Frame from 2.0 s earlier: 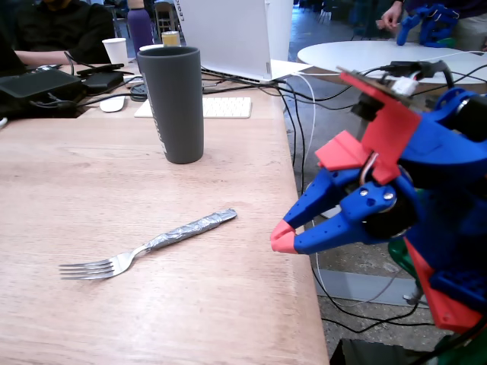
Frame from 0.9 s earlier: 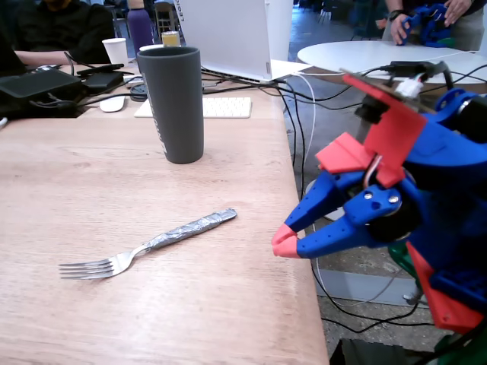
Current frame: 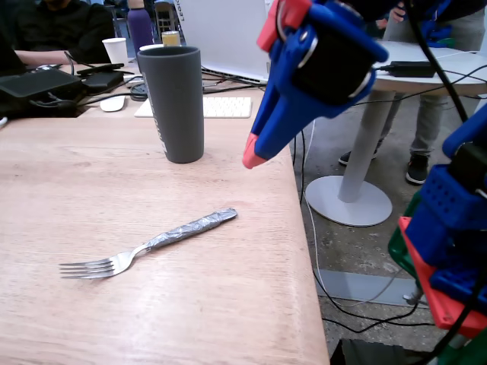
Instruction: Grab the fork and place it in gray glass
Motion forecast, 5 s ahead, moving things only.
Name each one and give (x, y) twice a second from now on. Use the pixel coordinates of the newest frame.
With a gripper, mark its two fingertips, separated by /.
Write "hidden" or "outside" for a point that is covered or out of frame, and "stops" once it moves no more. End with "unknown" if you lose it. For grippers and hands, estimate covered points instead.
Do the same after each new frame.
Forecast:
silver fork with taped handle: (151, 245) (151, 245) (151, 245) (151, 245) (151, 245) (151, 245) (151, 245) (152, 237) (152, 208) (121, 94) (172, 16)
gripper: (248, 167)/(248, 167) (251, 162)/(251, 162) (213, 175)/(213, 175) (179, 195)/(179, 195) (174, 187)/(164, 168) (180, 213)/(162, 181) (166, 237)/(151, 203) (182, 244)/(180, 240) (180, 222)/(177, 217) (146, 94)/(144, 87) outside

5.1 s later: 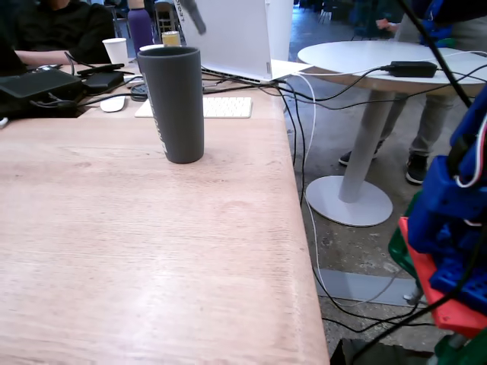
silver fork with taped handle: (187, 3) (171, 14) (155, 24) (169, 57) (183, 79) stops
gripper: outside outside (131, 2)/(136, 1) (140, 39)/(154, 33) (134, 30)/(153, 22) (129, 7)/outside (226, 129)/(226, 129) (262, 208)/(262, 208) (276, 257)/(276, 257) (276, 257)/(276, 257) (265, 204)/(265, 204)

